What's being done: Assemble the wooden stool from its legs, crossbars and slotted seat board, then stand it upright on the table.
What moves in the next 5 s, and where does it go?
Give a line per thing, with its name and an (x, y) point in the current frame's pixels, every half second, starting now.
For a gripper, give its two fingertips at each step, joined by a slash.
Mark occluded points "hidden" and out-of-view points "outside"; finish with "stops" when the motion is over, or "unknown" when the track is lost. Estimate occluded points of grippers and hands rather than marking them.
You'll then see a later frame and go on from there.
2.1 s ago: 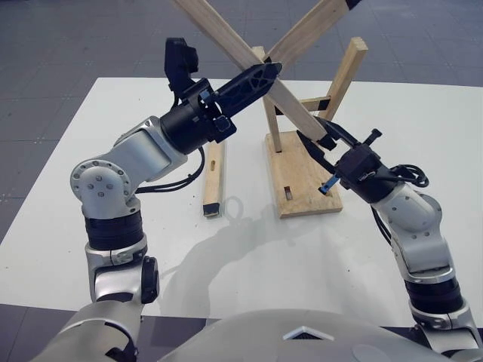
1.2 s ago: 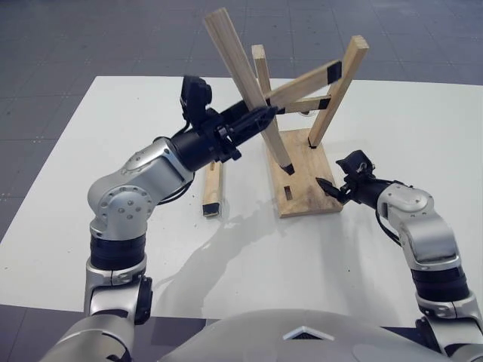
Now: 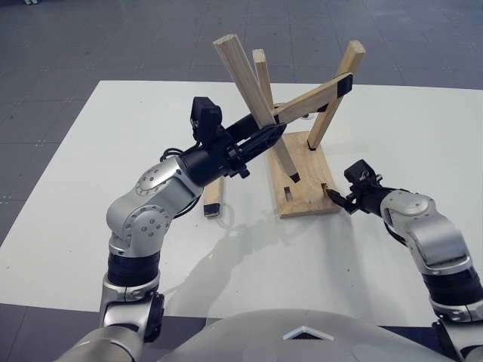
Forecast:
slotted wooden seat board: (302, 173) (306, 183) (306, 184) (306, 184) (306, 184) (306, 185) (306, 185) (305, 185) (305, 184) (306, 183) (302, 179)
wooden stool leg: (269, 103) (266, 117) (266, 118) (266, 118) (266, 119) (266, 119) (265, 119) (265, 119) (264, 117) (266, 115) (262, 112)
wooden crossbar with black ends: (300, 109) (299, 118) (298, 119) (298, 118) (298, 119) (298, 120) (298, 120) (298, 120) (298, 118) (299, 118) (295, 114)
wooden stool leg: (257, 108) (251, 109) (276, 165) (265, 163) (264, 169) (264, 175) (272, 174) (274, 173) (273, 173) (272, 173) (278, 174)
wooden crossbar with black ends: (313, 99) (306, 101) (325, 160) (306, 149) (308, 157) (310, 165) (319, 167) (322, 168) (320, 168) (319, 170) (322, 173)
left gripper: (286, 125)/(272, 112) (280, 127)/(267, 113) (298, 179)/(284, 165) (285, 173)/(270, 160) (285, 182)/(271, 166) (285, 191)/(272, 173) (292, 191)/(281, 172) (294, 190)/(285, 171) stops
right gripper: (326, 190)/(346, 173) (329, 196)/(344, 176) (330, 196)/(344, 176) (330, 196)/(344, 176) (330, 196)/(345, 177) (330, 196)/(345, 178) (329, 196)/(346, 179) (328, 194)/(345, 180) (327, 193)/(341, 188) (330, 187)/(340, 186) (352, 173)/(357, 166)

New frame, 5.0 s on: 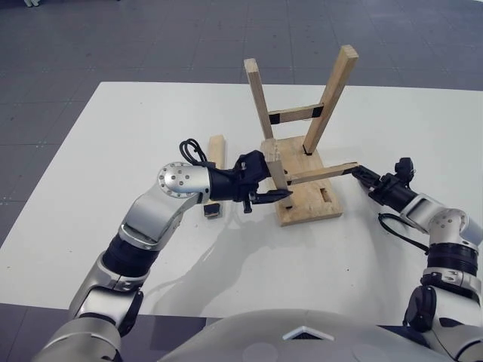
slotted wooden seat board: (302, 179) (301, 191) (304, 193) stops
wooden stool leg: (262, 112) (267, 118) (272, 119) (272, 119) (268, 124) stops
wooden stool leg: (329, 100) (338, 114) (345, 116) (346, 116) (342, 118) (337, 118) (336, 118) (336, 117) stops
wooden crossbar with black ends: (295, 114) (302, 125) (307, 127) (309, 127) (304, 130) stops
wooden stool leg: (278, 174) (276, 191) (278, 196) (278, 197) (284, 202) stops
wooden crossbar with black ends: (322, 173) (322, 198) (324, 202) (325, 203) (330, 205) (328, 205) (328, 204) (328, 205) stops
wooden stool leg: (214, 176) (214, 176) (216, 176) (216, 176) (216, 176) (214, 176) (214, 176) (213, 176) (213, 176) (213, 176) (235, 77)
left gripper: (293, 193)/(285, 173) (288, 212)/(286, 190) (291, 216)/(289, 192) (291, 217)/(289, 193) (265, 255)/(267, 230) (250, 253)/(243, 219) (244, 196)/(204, 179) (236, 196)/(204, 184) (228, 196)/(204, 189) (220, 196)/(204, 194) (241, 111)/(218, 104)
right gripper: (352, 173)/(357, 166) (352, 166)/(355, 161) (343, 178)/(344, 174) (327, 188)/(342, 178) (321, 198)/(337, 182) (312, 195)/(330, 181) (306, 189)/(325, 178) (346, 142)/(370, 138) (387, 96)/(415, 98) (428, 50)/(460, 58) (362, 19)/(365, 44)

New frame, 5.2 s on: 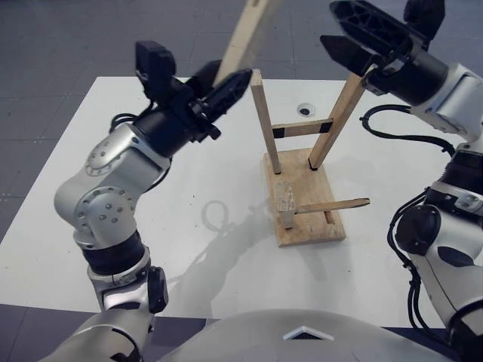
slotted wooden seat board: (303, 196) (303, 196) (303, 196) (303, 196) (303, 196) (303, 196) (303, 196) (303, 197) (300, 197) (293, 198) (292, 198)
wooden stool leg: (340, 115) (340, 115) (340, 115) (340, 115) (340, 115) (340, 115) (339, 115) (339, 115) (341, 118) (346, 124) (345, 124)
wooden stool leg: (285, 204) (285, 204) (285, 204) (285, 204) (285, 204) (285, 204) (285, 204) (284, 202) (276, 197) (254, 192) (253, 192)
wooden crossbar with black ends: (332, 206) (332, 206) (332, 206) (332, 206) (332, 206) (332, 206) (331, 206) (330, 204) (323, 204) (305, 207) (304, 207)
wooden stool leg: (245, 32) (298, 37) (312, 42) (327, 52) (331, 59) (347, 51) (398, 54) (437, 100) (383, 165) (369, 172) (383, 176)
left gripper: (251, 71)/(225, 62) (288, 83)/(260, 74) (293, 94)/(266, 86) (299, 110)/(274, 101) (296, 119)/(276, 109) (273, 132)/(258, 115) (261, 177)/(246, 152) (282, 229)/(262, 202) (287, 225)/(263, 201) (281, 226)/(257, 201) (271, 227)/(249, 206)
right gripper: (331, 5)/(321, 38) (314, 26)/(304, 59) (307, 44)/(296, 66) (295, 63)/(288, 69) (299, 77)/(288, 81) (320, 61)/(308, 65) (383, 52)/(371, 52) (423, 104)/(415, 96) (352, 196)/(356, 182) (338, 203)/(341, 189) (342, 203)/(346, 187)

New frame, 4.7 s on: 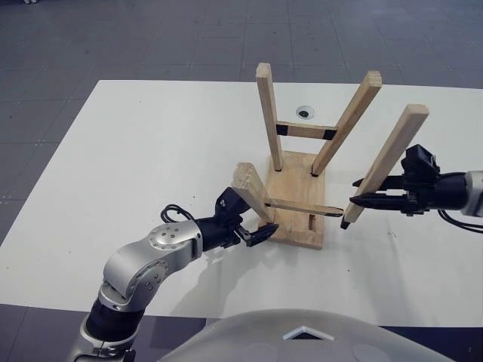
wooden stool leg: (269, 118) (269, 118) (269, 118) (272, 118) (272, 118) (269, 118) (269, 118) (268, 120) (257, 123) stops
wooden stool leg: (346, 124) (345, 124) (346, 124) (348, 126) (348, 126) (345, 124) (345, 124) (344, 124) (333, 123) stops
wooden crossbar with black ends: (306, 131) (306, 131) (306, 131) (308, 132) (308, 132) (305, 131) (305, 131) (304, 133) (294, 133) stops
wooden stool leg: (386, 165) (382, 181) (414, 176) (395, 192) (386, 200) (386, 196) (385, 189) (383, 201) (373, 206) (364, 205) (355, 203)
left gripper: (278, 225)/(255, 201) (268, 228)/(246, 208) (266, 228)/(244, 209) (265, 228)/(243, 209) (265, 228)/(243, 207) (266, 229)/(245, 209) (267, 228)/(247, 208) (268, 229)/(247, 209) (270, 228)/(248, 209) (272, 228)/(251, 208) (274, 229)/(253, 208)
right gripper: (349, 199)/(352, 184) (338, 205)/(343, 189) (365, 189)/(368, 178) (343, 210)/(345, 195) (337, 218)/(339, 201) (336, 216)/(338, 198) (336, 215)/(335, 193) (333, 223)/(334, 201) (326, 225)/(325, 203) (321, 227)/(322, 203) (317, 227)/(319, 203)

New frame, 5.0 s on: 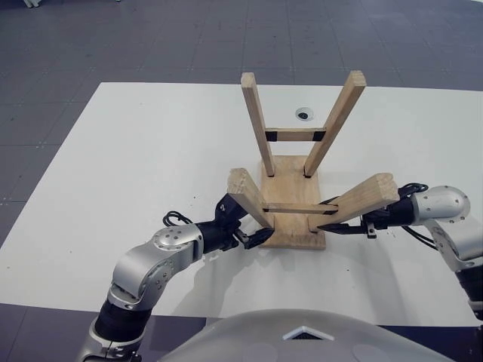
slotted wooden seat board: (292, 201) (275, 187) (277, 185) (277, 183) (277, 183) (275, 184) (273, 184) (274, 186) (277, 188) (280, 191) (283, 191)
wooden stool leg: (258, 125) (248, 110) (249, 108) (250, 107) (250, 106) (263, 100) (280, 92) (280, 94) (270, 101) (259, 109) (255, 113)
wooden stool leg: (334, 124) (320, 113) (321, 110) (322, 108) (323, 107) (333, 116) (346, 127) (347, 128) (340, 123) (333, 117) (330, 115)
wooden crossbar with black ends: (295, 135) (283, 121) (284, 119) (285, 117) (285, 116) (296, 118) (309, 120) (310, 122) (302, 123) (294, 124) (292, 124)
wooden stool leg: (251, 198) (232, 170) (235, 167) (235, 165) (235, 165) (247, 162) (261, 157) (262, 159) (254, 166) (246, 172) (244, 178)
wooden crossbar with black ends: (300, 209) (277, 184) (279, 181) (281, 180) (281, 179) (287, 183) (294, 187) (295, 189) (292, 190) (289, 191) (290, 193)
wooden stool leg: (355, 203) (325, 181) (327, 177) (328, 176) (329, 176) (335, 187) (341, 200) (343, 202) (341, 196) (338, 190) (340, 190)
left gripper: (274, 229)/(253, 208) (267, 222)/(244, 204) (272, 224)/(249, 206) (273, 224)/(249, 206) (228, 194)/(194, 185) (229, 175)/(188, 170) (245, 160)/(198, 159) (261, 141)/(214, 138) (279, 117)/(233, 109) (297, 94)/(252, 81) (314, 108)/(272, 93)
right gripper: (317, 227)/(319, 203) (294, 207)/(308, 188) (300, 210)/(312, 187) (314, 202)/(334, 175) (338, 184)/(367, 174) (339, 194)/(363, 179) (334, 212)/(349, 184) (331, 217)/(345, 187) (330, 214)/(347, 189) (328, 211)/(348, 191) (328, 211)/(349, 193)

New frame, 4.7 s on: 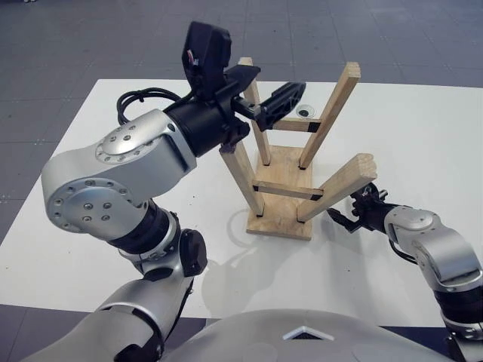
slotted wooden seat board: (281, 192) (284, 191) (285, 191) (285, 191) (247, 178) (231, 173) (231, 173) (231, 173) (232, 173) (239, 181) (247, 199)
wooden stool leg: (255, 112) (256, 114) (256, 114) (256, 114) (250, 99) (247, 94) (247, 93) (247, 92) (248, 91) (267, 104) (284, 123)
wooden stool leg: (330, 115) (330, 115) (330, 115) (330, 115) (291, 130) (275, 136) (275, 136) (275, 135) (275, 135) (285, 153) (298, 172)
wooden crossbar with black ends: (291, 124) (292, 124) (292, 124) (291, 124) (268, 122) (257, 121) (257, 121) (257, 120) (257, 119) (271, 133) (286, 151)
wooden stool leg: (242, 175) (246, 179) (247, 181) (247, 181) (190, 132) (167, 113) (166, 113) (165, 112) (165, 112) (181, 115) (194, 127)
wooden crossbar with black ends: (288, 191) (291, 195) (292, 195) (292, 194) (212, 159) (179, 145) (179, 145) (179, 144) (178, 143) (187, 147) (194, 160)
wooden stool leg: (337, 188) (341, 191) (343, 191) (343, 189) (223, 172) (174, 166) (173, 166) (173, 166) (173, 165) (176, 170) (179, 181)
left gripper: (304, 84)/(260, 69) (321, 123)/(280, 110) (332, 87)/(288, 83) (340, 12)/(291, 23) outside (183, 100)/(165, 69) (180, 125)/(166, 97) (183, 151)/(171, 126) (189, 161)/(178, 137) (196, 160)/(189, 142) (200, 163)/(198, 150)
right gripper: (328, 210)/(349, 192) (328, 212)/(350, 193) (330, 217)/(348, 197) (332, 222)/(346, 202) (321, 215)/(336, 191) (330, 185)/(343, 161) (330, 148)/(338, 123) (298, 130)/(303, 100) (272, 134)/(279, 96) (287, 147)/(292, 120) (306, 158)/(309, 138)

